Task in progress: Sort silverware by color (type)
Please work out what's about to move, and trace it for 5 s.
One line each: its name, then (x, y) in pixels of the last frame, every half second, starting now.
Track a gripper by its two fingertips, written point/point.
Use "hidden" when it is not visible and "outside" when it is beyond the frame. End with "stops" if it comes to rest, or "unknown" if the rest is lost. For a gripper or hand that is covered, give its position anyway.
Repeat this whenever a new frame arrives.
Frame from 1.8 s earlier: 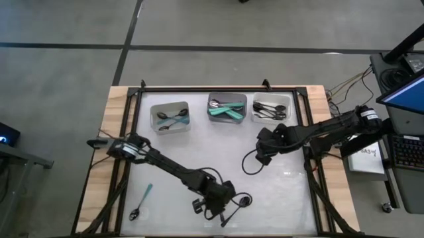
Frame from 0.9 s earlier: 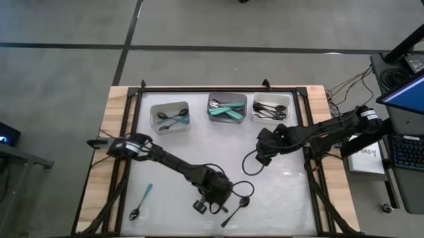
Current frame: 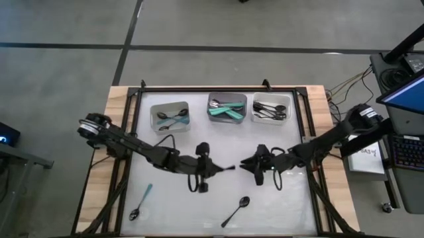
black spoon: (219, 170) (222, 160) (224, 156) (225, 153) (232, 153) (239, 153) (249, 146) (256, 141) (260, 138) stops
robot's left gripper: (223, 170)/(223, 170) (226, 156)/(226, 156) (230, 152)/(230, 152) (229, 149)/(229, 149) (235, 153)/(235, 153) (235, 153)/(235, 153) (232, 153)/(232, 153) (228, 153)/(228, 153) stops
robot's right gripper: (240, 166)/(241, 163) (229, 168)/(231, 162) (227, 157)/(229, 151) (226, 156)/(229, 150) (226, 154)/(229, 148) (229, 150)/(229, 150) (242, 143)/(242, 143) (255, 123)/(255, 123) (256, 141)/(256, 140) (260, 147)/(260, 142) (264, 143)/(263, 140)

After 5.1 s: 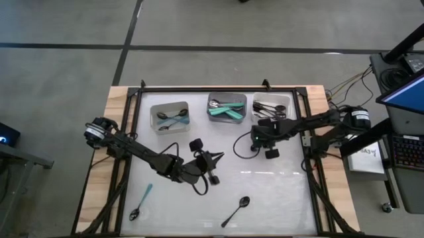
black spoon: (262, 138) (258, 135) (257, 136) (257, 136) (256, 136) (256, 135) (256, 135) (256, 134) stops
robot's left gripper: (224, 153)/(224, 153) (222, 156)/(222, 156) (212, 157)/(212, 157) (206, 155)/(206, 155) (204, 153)/(204, 153) (204, 153)/(204, 153) stops
robot's right gripper: (265, 144)/(264, 141) (261, 141)/(261, 141) (257, 141)/(257, 140) (256, 142)/(256, 137) (255, 140)/(254, 137) (251, 139)/(250, 135) (252, 138)/(251, 135) (251, 141)/(251, 137) (251, 137)/(251, 134) stops

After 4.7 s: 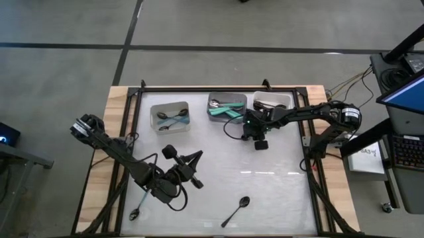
black spoon: (256, 131) (256, 131) (256, 131) (256, 131) (255, 130) (258, 123) (261, 116) (265, 115) (269, 115) stops
robot's left gripper: (202, 151)/(202, 151) (202, 151)/(202, 151) (202, 151)/(202, 151) (202, 151)/(202, 151) (201, 151)/(201, 151) (201, 151)/(201, 151) (201, 151)/(201, 151) (201, 152)/(201, 152) (201, 153)/(201, 153) (199, 157)/(199, 157) (193, 175)/(193, 175)
robot's right gripper: (251, 137)/(251, 133) (253, 132)/(253, 128) (255, 133)/(254, 130) (253, 132)/(253, 128) (256, 136)/(256, 134) (255, 137)/(255, 137) (260, 117)/(260, 117) (270, 113)/(270, 112) (266, 121)/(268, 118) (253, 171)/(252, 167) (243, 201)/(240, 194)

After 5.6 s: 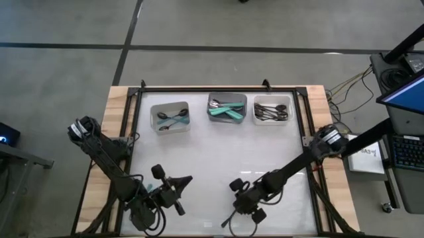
black spoon: (237, 210) (235, 210) (239, 203) (247, 166) (263, 122) (268, 110) (268, 110) (270, 109) stops
robot's left gripper: (192, 177)/(192, 177) (192, 177)/(192, 177) (192, 177)/(192, 177) (192, 177)/(192, 177) (191, 177)/(191, 177) (191, 177)/(191, 177) (193, 179)/(193, 179) (191, 183)/(191, 183) (167, 207)/(167, 207) (148, 201)/(150, 204) (138, 199)/(142, 202)
robot's right gripper: (240, 211)/(236, 206) (236, 212)/(234, 208) (239, 206)/(239, 206) (250, 169)/(250, 169) (263, 128)/(263, 128) (271, 111)/(271, 110) (264, 119)/(266, 115) (258, 132)/(260, 129) (250, 134)/(251, 130) (249, 137)/(250, 133) (248, 139)/(249, 134)

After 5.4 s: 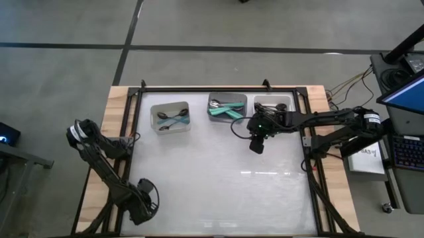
spoon with blue handle: (140, 203) hidden hidden hidden hidden hidden (172, 122) stops
robot's left gripper: (139, 200)/(143, 203) (142, 200)/(143, 200) (160, 166)/(160, 166) (177, 123)/(177, 123) (166, 107)/(166, 107) (170, 109)/(173, 111) (189, 132)/(191, 136) (176, 141)/(177, 145) (171, 143)/(172, 146) (173, 151)/(173, 155) (173, 154)/(173, 157)
robot's right gripper: (248, 138)/(249, 134) (243, 136)/(244, 132) (241, 135)/(243, 131) (241, 139)/(242, 135) (241, 139)/(243, 135) (244, 137)/(245, 133) (252, 138)/(253, 134) (257, 132)/(258, 128) (259, 132)/(261, 129) stops

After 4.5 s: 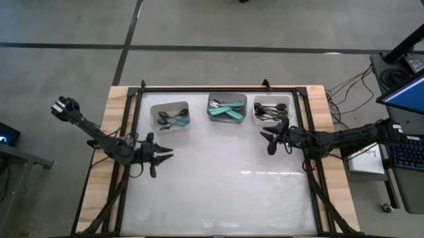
robot's left gripper: (173, 151)/(173, 155) (173, 154)/(173, 157) (173, 154)/(173, 157) (169, 146)/(169, 149) (160, 130)/(160, 132) (159, 126)/(159, 128) stops
robot's right gripper: (260, 132)/(262, 129) (260, 132)/(262, 129) (260, 133)/(262, 129) (260, 132)/(262, 128) (264, 125)/(266, 121) (268, 118)/(270, 115) stops

